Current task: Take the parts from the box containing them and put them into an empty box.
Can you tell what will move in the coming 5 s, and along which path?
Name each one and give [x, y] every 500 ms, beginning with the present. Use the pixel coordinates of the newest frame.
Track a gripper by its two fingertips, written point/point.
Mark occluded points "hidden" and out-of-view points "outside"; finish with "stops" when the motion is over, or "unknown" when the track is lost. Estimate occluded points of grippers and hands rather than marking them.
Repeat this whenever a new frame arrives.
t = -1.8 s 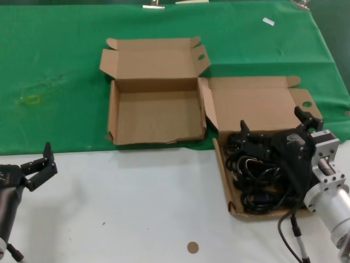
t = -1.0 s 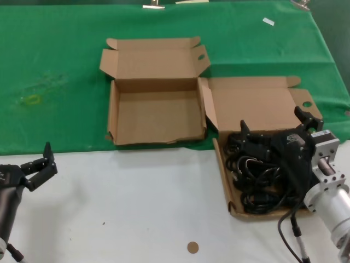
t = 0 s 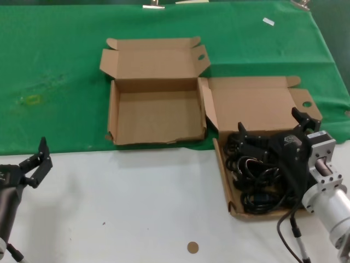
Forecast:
bundled black power cord: [275, 170] [275, 170] [275, 170] [275, 170] [275, 170] [275, 170] [275, 170] [276, 169] [278, 163] [271, 134] [229, 116]
robot's left gripper: outside/[44, 140] [5, 139]/[35, 137] [14, 137]/[27, 136] [19, 136]/[23, 136] stops
robot's right gripper: [242, 126]/[294, 112] [241, 130]/[290, 107] [249, 149]/[286, 109] [275, 175]/[290, 122] [293, 190]/[291, 135] [288, 188]/[283, 143] [278, 181]/[275, 151] [278, 176]/[277, 164] [282, 166]/[281, 161] [267, 136]/[267, 132] [231, 108]/[230, 103]

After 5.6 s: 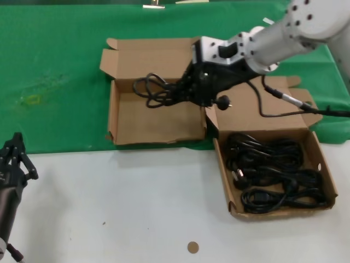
bundled black power cord: [179, 94] [160, 89] [160, 96] [159, 103] stops
robot's left gripper: [19, 136]/[23, 136] [19, 136]/[23, 136] [19, 136]/[23, 136] [19, 136]/[23, 136] [15, 137]/[26, 136] [6, 139]/[34, 137] outside/[45, 140] outside/[49, 142] stops
robot's right gripper: [175, 95]/[174, 91] [154, 90]/[154, 86] [153, 84]/[153, 78] [153, 88]/[152, 71] [140, 103]/[144, 70] [137, 114]/[156, 70] [155, 115]/[188, 77] [191, 117]/[234, 90] [237, 123]/[287, 108] [244, 124]/[295, 111] [244, 124]/[295, 111]

